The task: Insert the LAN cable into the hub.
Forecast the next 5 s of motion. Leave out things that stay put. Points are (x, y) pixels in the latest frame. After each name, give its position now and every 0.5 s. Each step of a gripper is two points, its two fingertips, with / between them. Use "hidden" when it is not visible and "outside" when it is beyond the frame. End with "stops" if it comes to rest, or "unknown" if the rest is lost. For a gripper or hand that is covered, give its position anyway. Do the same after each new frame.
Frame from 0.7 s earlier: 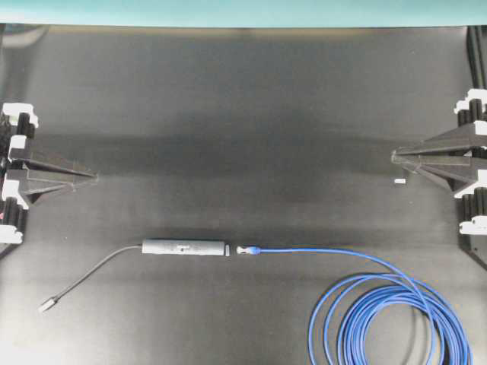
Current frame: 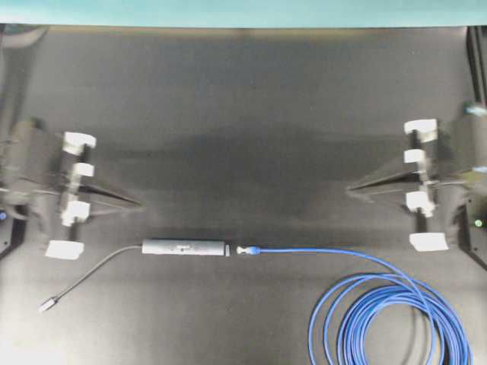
grey USB hub: (183, 247) (183, 247) (183, 247) (183, 247) (180, 246) (177, 245) (176, 243) (176, 242) (180, 239) (183, 236) (185, 234)
robot's left gripper: (151, 197)/(150, 202) (180, 189)/(177, 231) (191, 219)/(188, 252) (193, 229)/(190, 260) (195, 237)/(193, 254) (196, 232)/(194, 249) (195, 231)/(193, 249) (195, 230)/(194, 248) (195, 230)/(194, 248) (203, 229)/(201, 248) (205, 224)/(204, 242)
robot's right gripper: (348, 193)/(348, 185) (320, 224)/(319, 169) (317, 223)/(318, 172) (316, 222)/(319, 172) (305, 241)/(305, 191) (270, 251)/(271, 205) (262, 271)/(261, 228) (253, 266)/(254, 232) (256, 257)/(257, 245) (248, 244)/(249, 231) (244, 244)/(245, 231)

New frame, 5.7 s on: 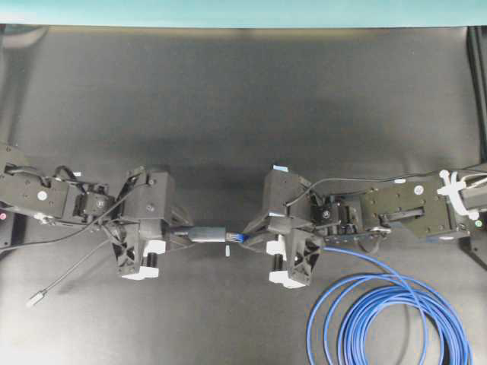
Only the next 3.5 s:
grey USB hub: (183, 234) (187, 234) (189, 233) (191, 233) (193, 233) (195, 233) (197, 233) (199, 233)
robot's left gripper: (204, 223)/(202, 241) (210, 224)/(209, 242) (217, 225)/(214, 243) (219, 224)/(217, 242) (222, 223)/(220, 242) (218, 224)/(216, 242) (217, 210)/(214, 249) (198, 202)/(195, 249)
robot's right gripper: (238, 244)/(239, 231) (240, 243)/(241, 231) (239, 244)/(240, 231) (234, 242)/(235, 229) (233, 240)/(233, 227) (231, 239)/(232, 226) (236, 247)/(240, 201) (272, 248)/(275, 201)

